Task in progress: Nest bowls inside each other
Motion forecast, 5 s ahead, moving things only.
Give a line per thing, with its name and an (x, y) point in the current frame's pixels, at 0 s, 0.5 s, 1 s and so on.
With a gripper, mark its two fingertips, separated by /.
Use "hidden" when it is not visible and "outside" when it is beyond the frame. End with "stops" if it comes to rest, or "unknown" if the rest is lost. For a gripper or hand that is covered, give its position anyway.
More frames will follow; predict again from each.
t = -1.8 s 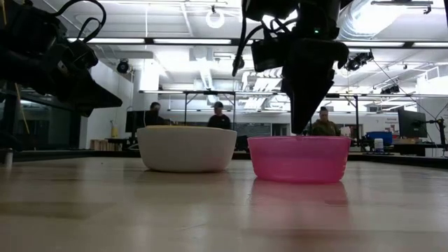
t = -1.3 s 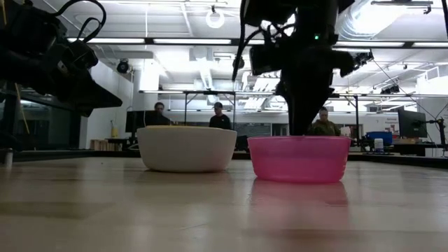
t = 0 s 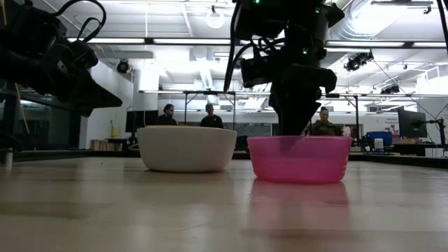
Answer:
translucent pink bowl: (300, 160) (298, 160) (297, 159) (298, 160) (276, 117) (231, 69) (213, 73) (196, 78) (188, 77) (186, 72) (180, 90)
robot's right gripper: (284, 151)/(283, 150) (284, 151)/(283, 150) (285, 150)/(285, 150) (286, 147)/(286, 147) (268, 108)/(268, 108) (234, 76)/(234, 76) (217, 86)/(217, 86) (196, 86)/(196, 86) (203, 82)/(203, 82) (201, 81)/(201, 81) (197, 103)/(197, 103)

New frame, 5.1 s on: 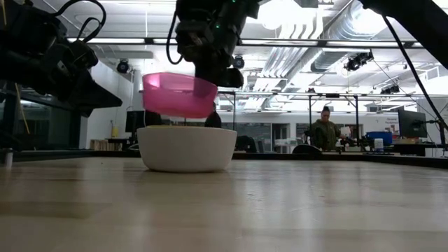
translucent pink bowl: (179, 94) (184, 101) (190, 113) (186, 115) (182, 119) (180, 123) (178, 127) (173, 123) (173, 138) stops
robot's right gripper: (196, 101)/(196, 101) (200, 104)/(200, 104) (204, 111)/(204, 111) (200, 118)/(200, 118) (198, 120)/(198, 120) (192, 127)/(192, 127) (192, 127)/(192, 127) (187, 124)/(187, 124) (182, 121)/(188, 126) (179, 119)/(185, 125) (181, 85)/(186, 91)

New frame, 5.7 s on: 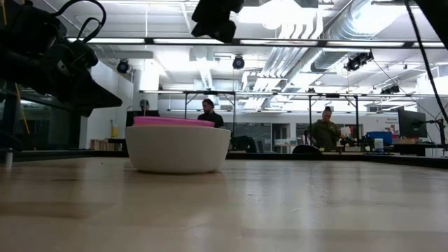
robot's right gripper: (193, 22)/(192, 34) (222, 17)/(220, 30) (259, 21)/(256, 33) (277, 39)/(274, 50) (302, 51)/(298, 61) (322, 69)/(317, 78) (334, 75)/(327, 84) (346, 60)/(337, 71) (355, 79)/(347, 88) (355, 93)/(349, 101) (356, 90)/(349, 98)

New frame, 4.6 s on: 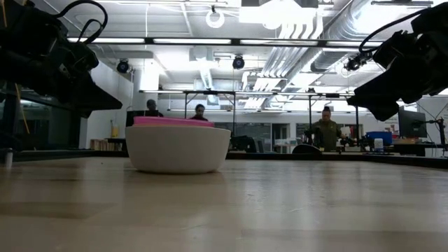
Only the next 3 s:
robot's right gripper: (355, 94)/(349, 102) (356, 91)/(349, 99) (344, 92)/(341, 99) stops

